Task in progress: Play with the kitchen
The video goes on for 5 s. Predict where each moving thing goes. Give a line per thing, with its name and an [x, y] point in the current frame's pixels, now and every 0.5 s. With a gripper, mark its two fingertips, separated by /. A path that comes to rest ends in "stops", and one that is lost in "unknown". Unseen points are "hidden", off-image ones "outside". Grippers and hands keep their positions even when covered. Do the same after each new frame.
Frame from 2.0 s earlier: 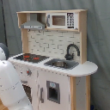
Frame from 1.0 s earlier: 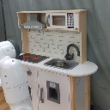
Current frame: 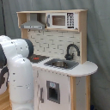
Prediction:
robot gripper: [15, 83]/[12, 87] [17, 82]/[15, 87] [19, 82]/[18, 88] [19, 81]/[18, 88] [19, 81]/[18, 89] [19, 80]/[18, 90] [19, 80]/[19, 90] stops

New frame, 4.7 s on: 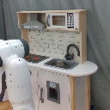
robot gripper: [19, 80]/[19, 91] [18, 80]/[19, 91] [18, 80]/[19, 91] [18, 80]/[19, 91] [18, 80]/[19, 91] [19, 79]/[20, 90] [21, 79]/[22, 90] [22, 79]/[24, 90] [23, 79]/[24, 89] [24, 78]/[24, 89] [24, 79]/[24, 86]

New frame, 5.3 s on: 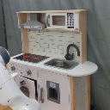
white toy oven door with window: [22, 94] [20, 95] [17, 95] [13, 96] [10, 96] [9, 96] stops
robot gripper: [24, 81]/[24, 84] [19, 83]/[20, 85] [15, 84]/[16, 86] [11, 84]/[12, 86] [7, 84]/[7, 86] [5, 84]/[6, 86] [5, 84]/[5, 86] [3, 82]/[4, 89] [1, 80]/[2, 90] [1, 80]/[2, 90] outside

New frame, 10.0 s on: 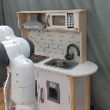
robot gripper: outside outside outside [5, 77]/[2, 75] [10, 79]/[7, 77] [15, 81]/[12, 78] [19, 81]/[17, 79] [21, 83]/[20, 80] [21, 85]/[21, 81] [20, 87]/[21, 83] [19, 89]/[20, 85]

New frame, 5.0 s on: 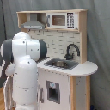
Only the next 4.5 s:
white toy oven door with window: [8, 95] [8, 95] [8, 95] [8, 95] [8, 95] [6, 95] [4, 95] [3, 95] [2, 94] [2, 94]
robot gripper: [19, 89]/[20, 85] [18, 90]/[19, 86] [16, 91]/[18, 87] [13, 93]/[15, 88] [11, 94]/[12, 89] [9, 94]/[10, 90] [7, 94]/[9, 90] [5, 94]/[7, 90] [4, 94]/[6, 90] [3, 94]/[5, 89]

